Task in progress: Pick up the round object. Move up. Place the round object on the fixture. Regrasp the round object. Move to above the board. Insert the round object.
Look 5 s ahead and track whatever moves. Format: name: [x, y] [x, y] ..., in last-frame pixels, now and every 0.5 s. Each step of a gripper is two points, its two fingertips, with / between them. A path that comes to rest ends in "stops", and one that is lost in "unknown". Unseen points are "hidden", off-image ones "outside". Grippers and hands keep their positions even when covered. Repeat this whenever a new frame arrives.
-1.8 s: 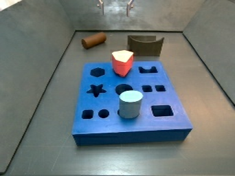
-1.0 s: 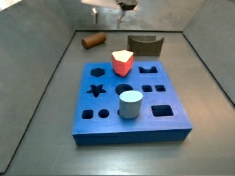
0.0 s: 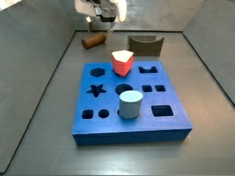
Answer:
brown cylinder: [94, 40] [94, 40] [94, 40] [94, 40] [94, 40] [94, 41] [95, 41] [94, 41] [93, 34] [92, 24] [91, 13]
gripper: [109, 37]/[92, 32] [110, 38]/[94, 33] [109, 40]/[95, 34] [108, 43]/[94, 37] [107, 46]/[93, 40] [103, 44]/[97, 42] [104, 45]/[98, 42] [103, 45]/[97, 42] [103, 37]/[96, 34] [103, 28]/[96, 26] [103, 17]/[96, 16]

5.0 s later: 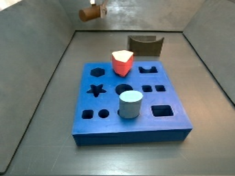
brown cylinder: [91, 13] [90, 2] [100, 3] [111, 3] [121, 4] [131, 2] [138, 0] [142, 0] [145, 2] [147, 12] [146, 27]
gripper: [103, 17]/[96, 16] [102, 5]/[94, 3] [107, 0]/outside [118, 2]/[107, 1] [130, 3]/[118, 3] [137, 2]/[126, 3] [143, 2]/[132, 2] [148, 2]/[137, 2] [152, 3]/[141, 3] [150, 20]/[140, 20] [150, 35]/[141, 35]

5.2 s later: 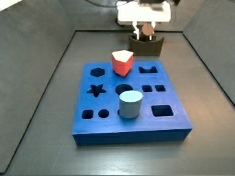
gripper: [150, 40]/[140, 41] [156, 41]/[136, 41] [159, 28]/[137, 28] [162, 15]/[139, 15] [168, 0]/outside [169, 2]/outside [168, 2]/outside [167, 2]/outside [166, 2]/outside [166, 1]/outside outside

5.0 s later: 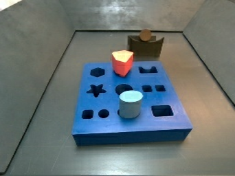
brown cylinder: [145, 37] [145, 37] [145, 37] [145, 37] [145, 37] [145, 37] [145, 37] hidden [138, 30] [137, 20] [135, 4]
gripper: outside outside outside outside [161, 5]/[136, 4] [157, 21]/[134, 21] [155, 34]/[134, 35] [148, 42]/[139, 42] [146, 38]/[136, 38] [144, 24]/[133, 25] [143, 5]/[130, 6]

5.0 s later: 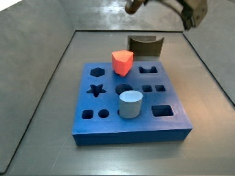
brown cylinder: [135, 4] hidden hidden hidden hidden hidden hidden [117, 8] [121, 32] [118, 55] [125, 69]
gripper: [143, 5]/[130, 6] outside outside outside outside outside outside outside [129, 36]/[108, 33] [133, 65]/[114, 64] [138, 74]/[120, 73]

